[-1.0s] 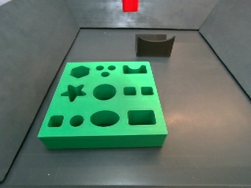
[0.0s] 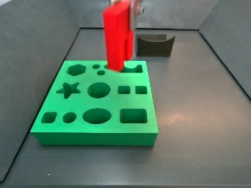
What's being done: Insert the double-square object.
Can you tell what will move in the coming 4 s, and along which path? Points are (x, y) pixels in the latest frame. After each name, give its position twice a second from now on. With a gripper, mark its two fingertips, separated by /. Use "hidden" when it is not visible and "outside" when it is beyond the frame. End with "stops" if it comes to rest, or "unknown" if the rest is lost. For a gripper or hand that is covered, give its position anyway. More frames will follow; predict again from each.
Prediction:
red double-square peg: (118, 36) (116, 60) (114, 64) (122, 66) (134, 69) (138, 71) (135, 75) (133, 82) (132, 86)
robot gripper: (133, 29)/(114, 25) (130, 57)/(116, 51) (126, 64)/(117, 57) (133, 67)/(130, 60) (144, 71)/(144, 63) (148, 74)/(148, 66) (146, 79)/(146, 71) (144, 86)/(144, 78) (142, 91)/(142, 82)

